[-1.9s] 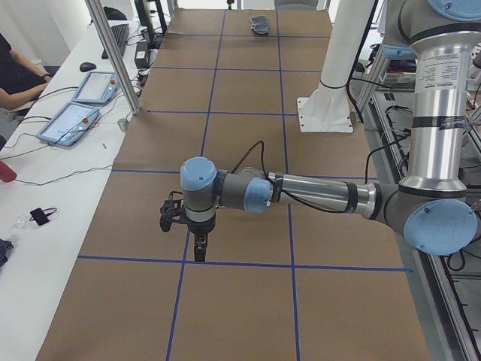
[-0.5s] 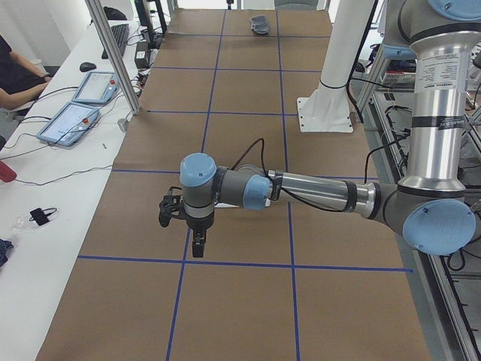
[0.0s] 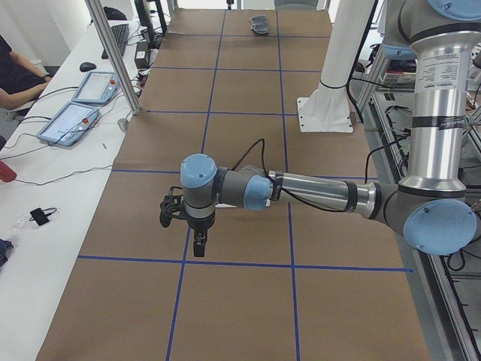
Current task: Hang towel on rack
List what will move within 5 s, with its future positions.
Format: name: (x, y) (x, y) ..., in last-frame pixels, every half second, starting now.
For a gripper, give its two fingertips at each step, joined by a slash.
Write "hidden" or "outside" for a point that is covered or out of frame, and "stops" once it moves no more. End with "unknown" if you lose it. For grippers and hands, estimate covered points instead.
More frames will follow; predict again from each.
robot's left gripper: (201, 254)/(204, 228) (201, 253)/(204, 228) (200, 252)/(204, 227) (199, 248)/(203, 223) (202, 246)/(206, 221) (202, 246)/(206, 220) (202, 245)/(206, 220) (201, 244)/(206, 219) (201, 244)/(206, 219) (201, 244)/(206, 219) (203, 240)/(207, 214)
robot's right gripper: (231, 12)/(234, 7) (230, 12)/(233, 6) (232, 12)/(235, 7) (231, 14)/(234, 9) (232, 16)/(235, 10) (242, 23)/(244, 17) (250, 29)/(251, 24) (255, 34)/(255, 27) stops

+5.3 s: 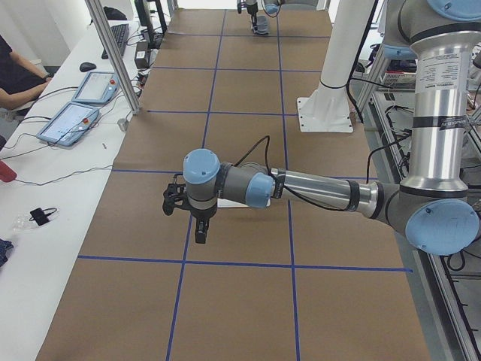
grey and blue towel: (260, 25) (260, 25) (260, 25) (260, 25) (258, 25) (250, 28) (241, 31) (234, 35) (232, 42) (230, 50) (233, 57)
robot's left gripper: (203, 239)/(207, 213) (202, 238)/(206, 213) (202, 239)/(206, 213) (202, 239)/(206, 213) (201, 238)/(206, 213) (201, 235)/(205, 210) (200, 234)/(204, 209) (194, 228)/(200, 203) (182, 186)/(185, 163) (190, 130)/(187, 111) (206, 98)/(198, 82)
robot's right gripper: (257, 33)/(257, 31) (257, 32)/(257, 32) (256, 34)/(256, 31) (257, 36)/(257, 32) (257, 36)/(257, 33) (256, 34)/(256, 34) (247, 24)/(247, 24) (231, 13)/(231, 13) (224, 7)/(224, 7) (231, 17)/(231, 17) (245, 30)/(245, 30)

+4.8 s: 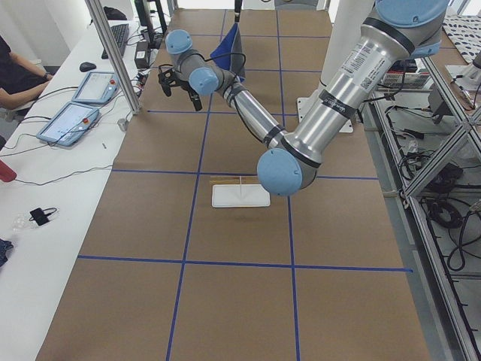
grey and blue towel: (229, 54) (238, 61) (242, 66) (244, 71) (245, 75) (243, 76) (239, 74) (235, 73) (234, 73) (233, 74) (232, 78)
robot's left gripper: (199, 110)/(193, 93) (213, 88)/(204, 73) (223, 78)/(215, 64) (226, 79)/(218, 65) (226, 80)/(218, 66) (225, 81)/(218, 67) (228, 83)/(220, 69) (231, 86)/(223, 73) (231, 86)/(224, 74) (228, 81)/(228, 79) (226, 80)/(226, 80)
robot's right gripper: (238, 24)/(238, 24) (249, 34)/(249, 34) (256, 44)/(256, 44) (258, 47)/(258, 47) (255, 46)/(255, 46) (248, 43)/(248, 43) (245, 42)/(245, 42) stops

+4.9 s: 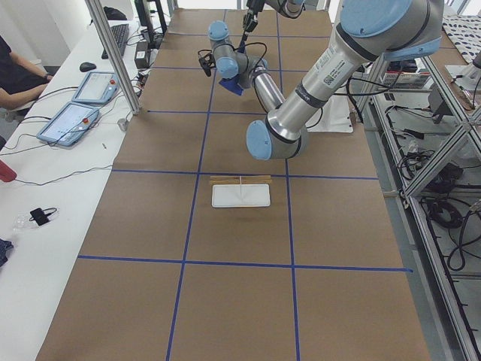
grey and blue towel: (233, 75) (228, 93) (223, 111) (222, 128) (224, 146) (226, 164) (229, 173) (231, 180) (234, 186) (234, 184) (235, 181)
robot's left gripper: (227, 80)/(227, 80) (220, 81)/(220, 81) (220, 96)/(219, 96) (216, 107)/(216, 107) (221, 134)/(221, 134) (228, 170)/(228, 170) (235, 194)/(235, 193) (234, 204)/(234, 204) (230, 211)/(230, 201) (215, 226)/(220, 204) (201, 245)/(207, 224)
robot's right gripper: (244, 42)/(244, 42) (251, 38)/(247, 34) (247, 30)/(245, 23) (236, 22)/(236, 15) (229, 18)/(229, 11) (228, 18)/(228, 11) (228, 18)/(228, 11) (228, 18)/(228, 11) (229, 18)/(229, 10) (232, 19)/(233, 11) (230, 12)/(231, 4)

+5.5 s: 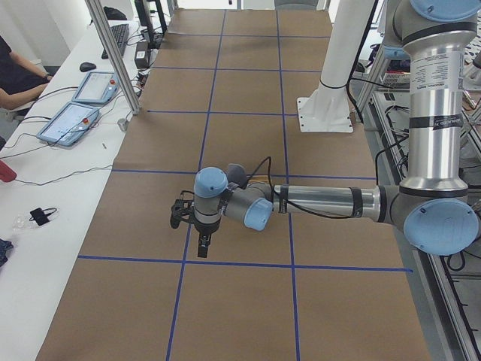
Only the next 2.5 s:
robot's left gripper: (203, 254)/(207, 230) (206, 251)/(211, 227) (210, 256)/(213, 231) (209, 256)/(212, 231) (210, 260)/(213, 235) (211, 262)/(214, 237)
robot's right gripper: (232, 7)/outside (238, 4)/outside (243, 8)/(243, 2) (242, 9)/(242, 2) stops

